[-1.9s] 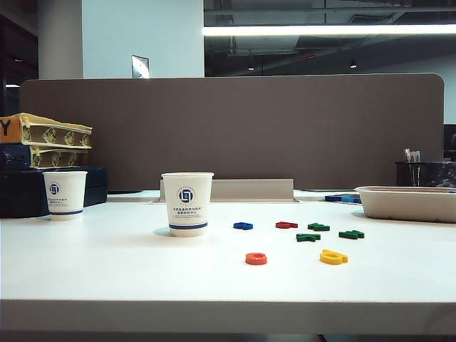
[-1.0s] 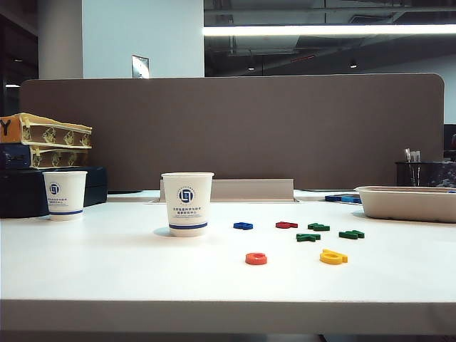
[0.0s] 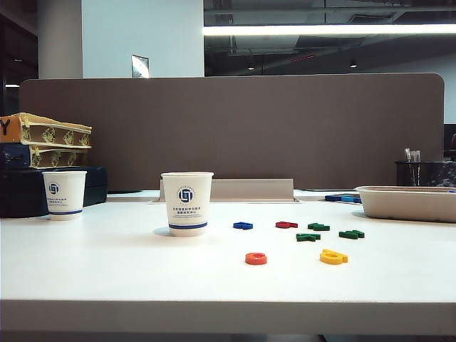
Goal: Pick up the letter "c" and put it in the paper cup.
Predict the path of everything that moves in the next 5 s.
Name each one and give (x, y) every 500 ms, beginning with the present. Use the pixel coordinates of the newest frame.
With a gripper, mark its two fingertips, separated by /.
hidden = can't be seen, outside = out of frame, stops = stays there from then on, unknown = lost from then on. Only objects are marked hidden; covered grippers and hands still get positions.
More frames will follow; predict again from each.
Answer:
robot's left gripper: outside outside (37, 43)/(40, 42) (77, 50)/(79, 50) (85, 102)/(95, 101) (96, 139)/(104, 138) (112, 161)/(119, 160) (128, 163)/(135, 165) stops
robot's right gripper: outside outside (384, 62)/(391, 66) (338, 84)/(348, 89) (306, 127)/(316, 133) (261, 182)/(276, 184) (257, 196)/(272, 197) (264, 211)/(279, 209) (255, 261)/(270, 253) (260, 257)/(275, 248) (252, 263)/(267, 253)

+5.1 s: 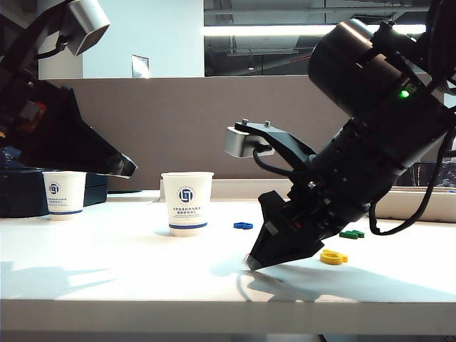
orange-red letter c: hidden (256, 259) (256, 259) (256, 259) (256, 259) (256, 259) (259, 257) (262, 249) (245, 208) (230, 166) (219, 151)
robot's right gripper: (252, 262)/(267, 253) (253, 258)/(269, 249) (242, 257)/(258, 248) (244, 260)/(260, 251) (250, 261)/(264, 253) (252, 260)/(262, 254) (255, 257)/(265, 252) (254, 251)/(265, 245) (235, 206)/(245, 202) (220, 158)/(230, 155) (207, 133)/(217, 131)

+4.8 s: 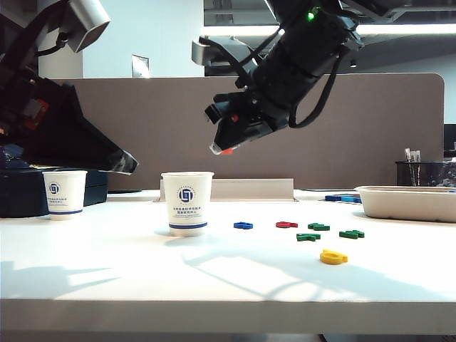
orange-red letter c: (224, 150) (213, 152) (201, 154) (191, 158) (182, 165) hidden hidden hidden hidden hidden hidden
robot's left gripper: (125, 161)/(133, 163) (131, 146)/(139, 148) (128, 121)/(139, 122) (130, 108)/(142, 108) (130, 108)/(142, 108) (130, 108)/(142, 108) (131, 103)/(144, 103) (96, 86)/(107, 88) (37, 61)/(44, 61) outside/(2, 50) outside
robot's right gripper: (215, 145)/(225, 142) (204, 129)/(214, 127) (194, 137)/(204, 136) (180, 151)/(191, 149) (174, 161)/(185, 159) (173, 163)/(189, 161) (177, 154)/(193, 152) (223, 120)/(231, 119) (248, 77)/(249, 77) (276, 28)/(276, 28) outside

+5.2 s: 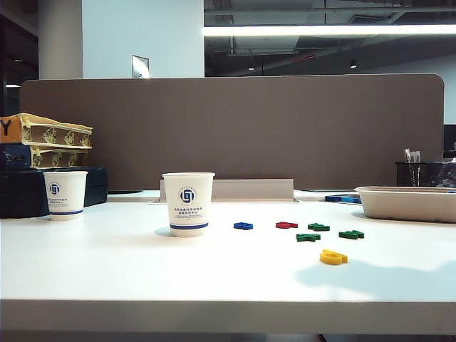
robot's right gripper: outside outside (448, 5)/(448, 5) (450, 81)/(450, 81) outside outside outside outside stops

